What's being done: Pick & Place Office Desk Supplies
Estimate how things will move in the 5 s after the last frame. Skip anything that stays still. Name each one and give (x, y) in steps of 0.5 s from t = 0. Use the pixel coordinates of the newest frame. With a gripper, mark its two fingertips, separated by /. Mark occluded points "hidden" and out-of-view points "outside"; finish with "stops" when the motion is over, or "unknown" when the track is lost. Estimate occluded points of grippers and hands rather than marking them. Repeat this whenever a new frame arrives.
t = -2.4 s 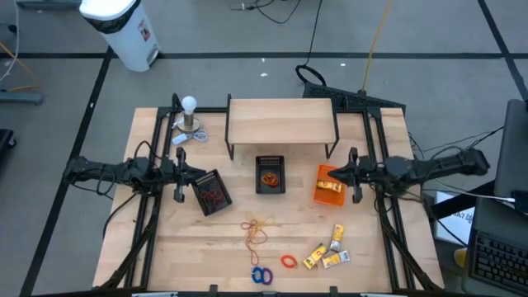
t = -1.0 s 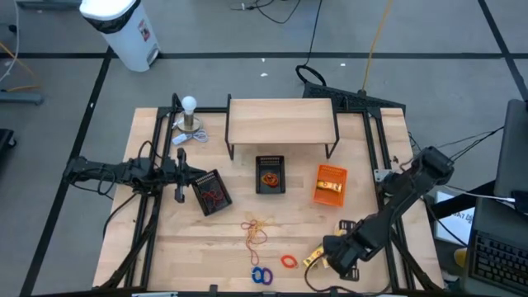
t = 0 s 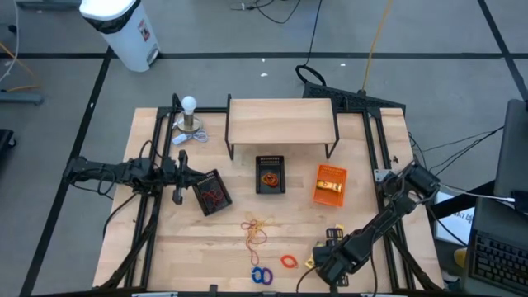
yellow and silver snack bar: hidden hidden (322, 244) (328, 227) (333, 210) hidden hidden hidden hidden (326, 195) (327, 196)
robot's right gripper: (331, 267)/(330, 255) (324, 270)/(323, 265) (328, 244)/(325, 238) (335, 212)/(333, 206) (336, 210)/(334, 205) (328, 201)/(327, 196) (321, 189)/(322, 184) (321, 194)/(322, 190) (317, 198)/(320, 187) (312, 192)/(310, 179) (323, 175)/(321, 169)

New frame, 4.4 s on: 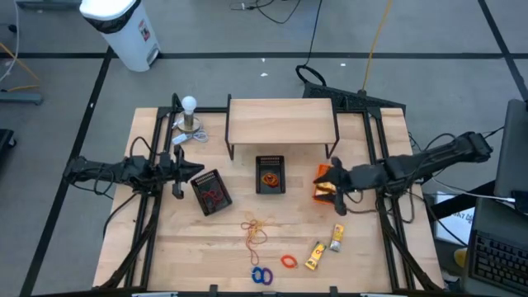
robot's left gripper: (204, 166)/(204, 167) (206, 167)/(206, 168) (204, 164)/(204, 165) (204, 163)/(204, 164) (204, 161)/(204, 162) (205, 163)/(205, 164) (203, 159)/(203, 159) (230, 173)/(230, 174) (256, 206)/(256, 211) (272, 225)/(273, 235) (271, 221)/(272, 230)
robot's right gripper: (313, 195)/(313, 182) (318, 182)/(316, 172) (328, 165)/(328, 165) (326, 169)/(326, 169) (326, 164)/(326, 164) (326, 167)/(326, 167) stops

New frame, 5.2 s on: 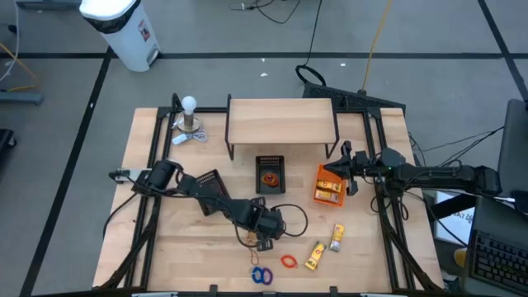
yellow rubber bands: hidden hidden hidden (247, 215) (231, 203) (216, 191) (204, 180) (202, 178) (204, 182) (207, 180) (186, 156)
robot's left gripper: (267, 220)/(268, 228) (266, 227)/(266, 228) (272, 226)/(272, 227) (243, 210)/(243, 210) (206, 188)/(206, 188) (202, 181)/(202, 181) (201, 182)/(201, 182) (198, 174)/(198, 174) (202, 182)/(202, 182) (203, 178)/(203, 178) (184, 153)/(184, 153)
robot's right gripper: (324, 168)/(324, 168) (324, 168)/(324, 168) (325, 167)/(325, 166) (323, 168)/(323, 168) (323, 168)/(323, 168) (323, 168)/(323, 167) (324, 167)/(324, 167) (324, 166)/(324, 165) (323, 157)/(323, 156) (317, 161)/(317, 161) (318, 154)/(318, 154)

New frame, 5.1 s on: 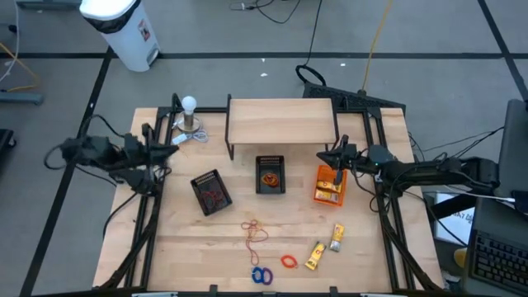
yellow rubber bands: (182, 151) (193, 167) (205, 183) (210, 196) (210, 200) (212, 198) stops
robot's left gripper: (180, 147)/(180, 147) (196, 170)/(196, 170) (206, 185)/(206, 185) (208, 189)/(208, 189) (209, 189)/(209, 189) (207, 190)/(207, 193) (214, 181)/(212, 191) (197, 177)/(197, 177) (200, 174)/(200, 174) (205, 178)/(205, 178) (206, 176)/(206, 177)
robot's right gripper: (317, 155)/(317, 155) (317, 155)/(317, 155) (317, 155)/(317, 155) (317, 157)/(317, 157) (317, 157)/(317, 157) (316, 161)/(316, 161) (316, 161)/(316, 161) (315, 167)/(315, 167) (316, 170)/(316, 170) (316, 174)/(316, 174) (309, 175)/(309, 175)

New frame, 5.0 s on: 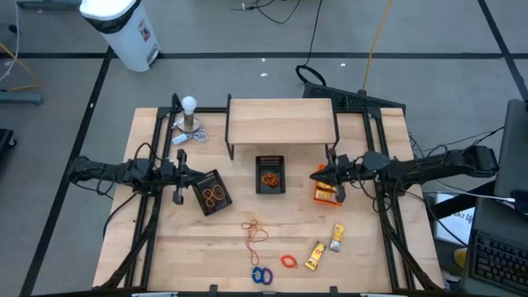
red-orange hair tie: (289, 262) (289, 262) (289, 262) hidden hidden hidden hidden (284, 248) (291, 231) (319, 192) (330, 177)
robot's left gripper: (206, 176)/(206, 177) (205, 175)/(205, 176) (205, 175)/(205, 176) (205, 175)/(205, 176) (205, 175)/(205, 176) (205, 175)/(205, 176) (205, 175)/(205, 176) (205, 175)/(205, 176) (205, 175)/(205, 176) (205, 168)/(205, 169) (204, 165)/(204, 166)
robot's right gripper: (309, 175)/(309, 175) (303, 211)/(303, 211) (297, 261)/(297, 261) (285, 274)/(284, 263) (286, 273)/(285, 263) (291, 268)/(290, 259) (292, 263)/(292, 259) (283, 255)/(283, 255) (299, 234)/(298, 234) (322, 196)/(322, 196) (332, 180)/(332, 180)

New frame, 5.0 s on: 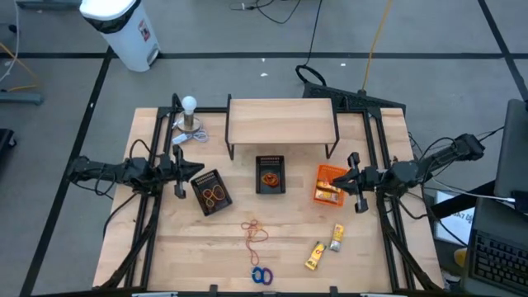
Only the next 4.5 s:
red-orange hair tie: (330, 177) (329, 172) (330, 173) (330, 171) (324, 168) (306, 167) (278, 174) (270, 177) stops
robot's right gripper: (332, 180)/(332, 180) (331, 175)/(331, 175) (331, 179)/(331, 179) (331, 180)/(331, 179) (327, 173)/(327, 173) (305, 171)/(306, 171) (277, 177)/(277, 177) (270, 180)/(270, 180) (269, 179)/(269, 179) (266, 179)/(268, 174)

